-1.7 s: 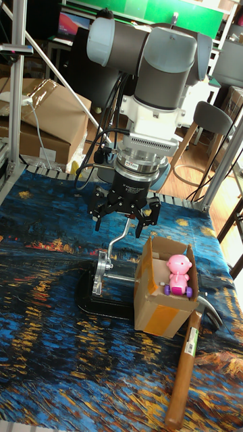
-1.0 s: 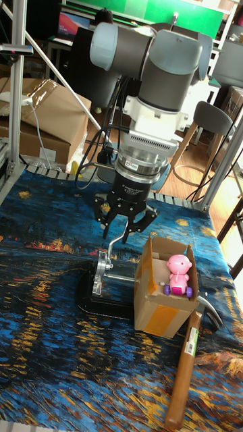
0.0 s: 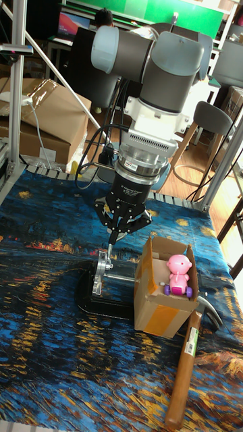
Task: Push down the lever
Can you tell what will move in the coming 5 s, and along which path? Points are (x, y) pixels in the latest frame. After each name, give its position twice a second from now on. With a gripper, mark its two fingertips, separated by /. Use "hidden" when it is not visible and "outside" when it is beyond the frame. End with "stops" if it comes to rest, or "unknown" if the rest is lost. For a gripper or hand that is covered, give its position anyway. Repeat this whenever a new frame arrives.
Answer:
black two-finger gripper: (110, 243)/(114, 244) (108, 245)/(112, 246) (107, 241)/(110, 242) (106, 217)/(109, 218) (113, 210)/(116, 211) (111, 208)/(114, 208) (110, 206)/(114, 206) (109, 204)/(112, 205) (107, 205)/(110, 206) (111, 199)/(115, 200) (118, 194)/(121, 195)

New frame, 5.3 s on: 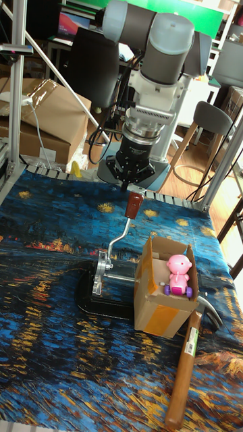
metal lever with red-brown handle: (127, 224) (127, 224) (127, 224) (128, 224) (128, 224) (127, 226) (127, 227) (129, 230) (130, 232) (132, 234) (133, 235)
black base with metal bracket: (108, 292) (108, 292) (108, 292) (108, 292) (108, 292) (109, 296) (109, 298) stops
cardboard box with orange tape: (164, 288) (164, 288) (164, 288) (165, 288) (165, 288) (166, 291) (167, 291) (169, 293) stops
pink toy with purple wheels: (178, 275) (178, 275) (178, 275) (179, 275) (179, 276) (181, 278) (182, 279) (183, 282) stops
black two-finger gripper: (122, 191)/(125, 191) (124, 191)/(128, 192) (127, 191)/(130, 192) (131, 195)/(134, 196) (135, 200)/(138, 200) (134, 204)/(137, 204) (134, 206)/(137, 206) (137, 209)/(140, 210) (138, 211)/(141, 212) (136, 217)/(139, 218) (134, 223)/(137, 224)

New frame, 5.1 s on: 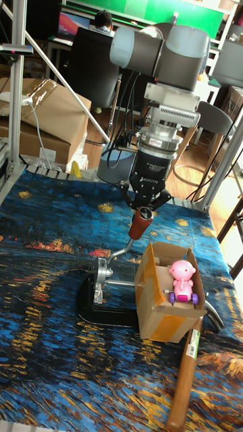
metal lever with red-brown handle: (133, 236) (134, 238) (135, 239) (135, 240) (135, 241) (135, 241) (135, 241) (135, 241) (135, 241) (135, 242) (135, 244)
black two-finger gripper: (133, 225)/(136, 226) (131, 235)/(135, 236) (130, 239)/(134, 240) (129, 241)/(133, 241) (128, 243)/(132, 243) (129, 241)/(132, 242) (130, 237)/(134, 238) (130, 236)/(134, 236) (129, 237)/(133, 237) (129, 238)/(132, 239) (129, 241)/(132, 242)

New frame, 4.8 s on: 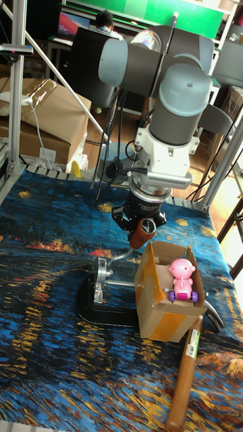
metal lever with red-brown handle: (135, 243) (135, 245) (136, 247) (136, 248) (136, 248) (136, 251) (136, 255) (137, 262) (137, 269) (136, 283) (134, 295)
black two-finger gripper: (129, 240)/(133, 241) (129, 243)/(132, 244) (128, 247)/(131, 247) (129, 244)/(132, 244) (133, 231)/(136, 232) (134, 238)/(138, 239) (135, 248)/(140, 249) (135, 255)/(143, 256) (135, 262)/(145, 263) (133, 275)/(144, 277) (132, 288)/(142, 290)

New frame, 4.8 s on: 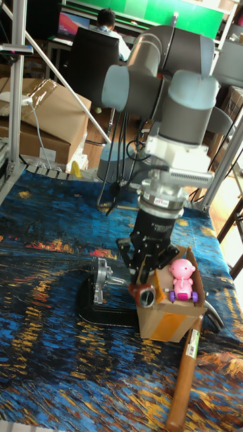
metal lever with red-brown handle: (135, 291) (132, 301) (129, 312) (127, 318) (125, 321) (124, 324) (123, 326) stops
pink toy with purple wheels: (182, 280) (183, 280) (184, 280) (184, 280) (185, 280) (186, 280) stops
black two-finger gripper: (133, 283)/(143, 285) (130, 295)/(140, 297) (128, 308)/(137, 309) (127, 315)/(134, 316) (125, 318)/(131, 319) (124, 322)/(129, 323) (123, 324)/(129, 325) (122, 327)/(127, 327) (117, 317)/(122, 317) (110, 298)/(115, 299) (105, 284)/(109, 285)

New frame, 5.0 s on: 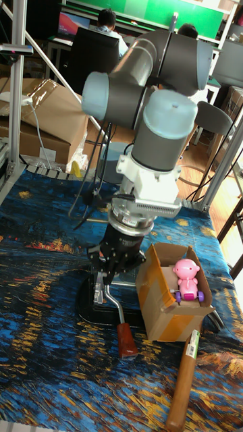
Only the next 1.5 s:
black two-finger gripper: (105, 284)/(109, 285) (112, 267)/(116, 268) (116, 257)/(120, 257) (115, 255)/(119, 256)

